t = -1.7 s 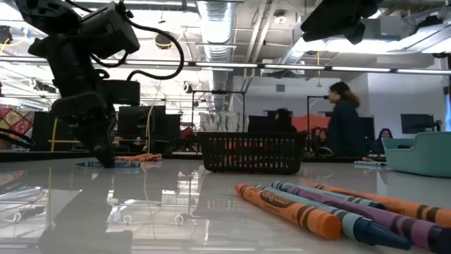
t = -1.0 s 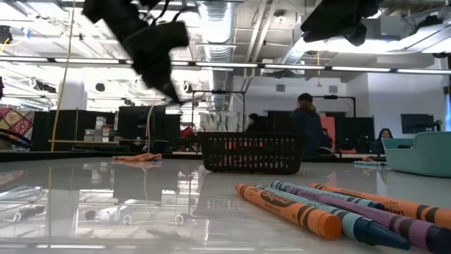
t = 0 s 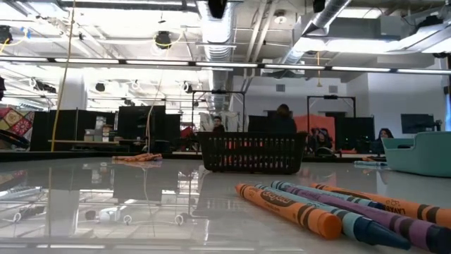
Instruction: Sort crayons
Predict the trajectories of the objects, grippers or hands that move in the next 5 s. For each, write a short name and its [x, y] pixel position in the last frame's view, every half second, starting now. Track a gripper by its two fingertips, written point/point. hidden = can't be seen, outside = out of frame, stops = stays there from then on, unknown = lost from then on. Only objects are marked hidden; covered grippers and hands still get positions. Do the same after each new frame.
light blue crayon: hidden hidden hidden hidden hidden [315, 14] [396, 82] [428, 121] hidden hidden hidden
robot's left gripper: outside outside outside outside outside [242, 32]/[245, 22] [215, 80]/[219, 71] [217, 74]/[220, 65] [216, 76]/[218, 67] [191, 98]/[195, 98] [161, 114]/[162, 107]
robot's right gripper: outside outside outside outside outside [281, 12]/[281, 12] [388, 86]/[388, 86] [413, 123]/[414, 123] [405, 123]/[416, 126] [401, 121]/[414, 125] [374, 88]/[379, 99]

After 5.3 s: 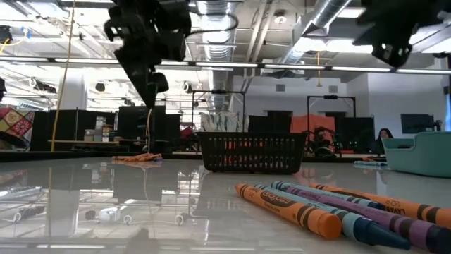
orange crayon: [288, 208] [288, 208] [288, 208] [288, 208] [288, 208] [288, 208] [288, 208] [287, 207] [285, 204] [246, 203] [182, 198]
light blue crayon: [333, 217] [333, 217] [333, 217] [333, 217] [333, 217] [333, 217] [333, 217] [335, 216] [341, 213] stops
robot's left gripper: [152, 106]/[146, 95] [163, 94]/[154, 81] [180, 67]/[162, 53] [173, 72]/[143, 65] [239, 117]/[197, 124] [257, 175]/[223, 180] [247, 174]/[228, 176] [238, 203]/[219, 206] [195, 221]/[192, 221] [151, 229]/[151, 229] [137, 173]/[137, 173]
robot's right gripper: [357, 24]/[353, 43] [360, 30]/[353, 49] [350, 51]/[336, 65] outside/[352, 20] outside/[401, 2] outside outside outside/[440, 3] outside/[438, 5] outside/[438, 6] [450, 88]/[419, 108]

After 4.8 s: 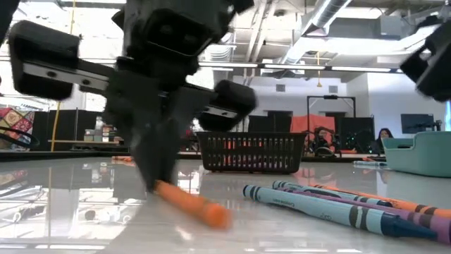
orange crayon: [190, 203] [171, 190] [168, 190] [168, 191] [168, 184] [174, 143] [185, 104] [214, 75] [224, 79] [234, 98] [240, 120]
robot's left gripper: [136, 195]/[136, 195] [162, 128]/[161, 128] [159, 89]/[147, 87] [173, 179]/[128, 189] [156, 197]/[153, 198] [156, 182]/[156, 182] [189, 99]/[189, 100] [221, 69]/[221, 69] [226, 81]/[226, 81] [236, 103]/[236, 103] [242, 123]/[242, 123]
robot's right gripper: outside/[425, 88] [445, 91]/[416, 110] [448, 94]/[419, 112] [443, 86]/[414, 105] [439, 84]/[411, 104] [438, 84]/[411, 103] [437, 84]/[410, 103] [428, 83]/[404, 101] [423, 90]/[400, 106] [410, 90]/[391, 106] [421, 87]/[400, 105]

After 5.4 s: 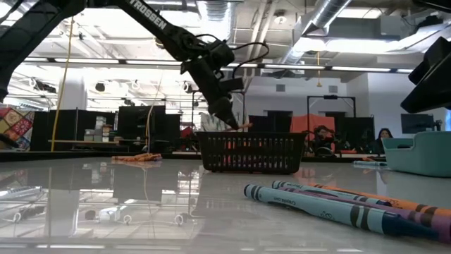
robot's left gripper: [237, 128]/[237, 129] [236, 130]/[236, 131] [239, 101]/[239, 101] [244, 46]/[236, 44] outside outside outside [52, 68]/outside [76, 146]/[19, 165] [84, 152]/[26, 169] [81, 150]/[17, 167]
robot's right gripper: [430, 87]/[408, 106] [431, 90]/[409, 108] [432, 82]/[410, 103] [446, 42]/[416, 75] [417, 0]/[386, 42] outside/[315, 41] [269, 60]/[265, 86] [295, 112]/[295, 125] [306, 124]/[305, 134] [318, 131]/[320, 134] [316, 156]/[320, 152]

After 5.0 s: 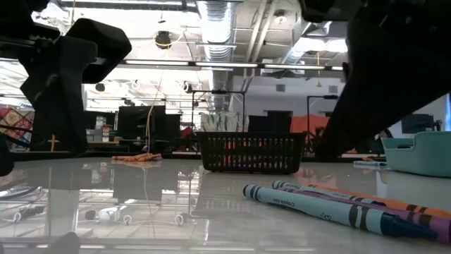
orange crayon: [384, 205] [384, 205] [386, 204] [390, 202] [394, 200] [404, 197] [408, 200] [407, 207] [407, 207] [406, 206] [398, 202]
light blue crayon: [339, 212] [339, 212] [339, 212] [339, 212] [339, 212] [339, 212] [336, 213] [332, 214] stops
robot's left gripper: [81, 150]/[17, 167] [89, 149]/[28, 165] [90, 148]/[29, 163] [91, 147]/[29, 162] [88, 148]/[25, 164] [86, 150]/[21, 165] [90, 150]/[27, 165] [90, 151]/[24, 166] [91, 149]/[25, 163] stops
robot's right gripper: [316, 156]/[320, 152] [310, 162]/[313, 159] [319, 179]/[321, 173] [321, 180]/[323, 174] [359, 184]/[357, 174] [357, 165]/[356, 156] [431, 197]/[421, 181] outside/[429, 147] outside/[418, 157] outside/[448, 212] [446, 224]/[434, 216]

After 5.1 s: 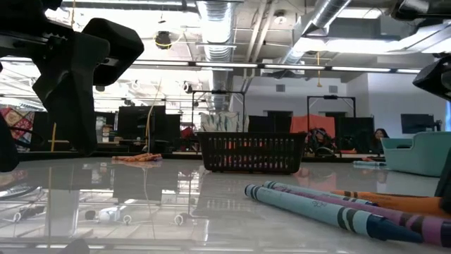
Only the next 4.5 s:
orange crayon: [396, 202] [398, 186] [335, 80] [280, 82] [246, 97] [237, 119] hidden hidden hidden hidden
robot's left gripper: [90, 149]/[22, 163] [91, 149]/[24, 163] [158, 144]/[127, 159] [193, 166]/[180, 176] [174, 144]/[165, 151] [139, 71]/[137, 76] [113, 59]/[114, 63] [105, 87]/[109, 90] [142, 84]/[137, 80] [169, 89]/[149, 81]
robot's right gripper: [440, 220]/[435, 217] [420, 181]/[420, 180] [343, 80]/[343, 80] [280, 75]/[280, 75] [251, 90]/[251, 90] [245, 124]/[245, 124] [236, 139]/[236, 139] [233, 132]/[234, 132] [246, 93]/[246, 95] [296, 3]/[290, 13]

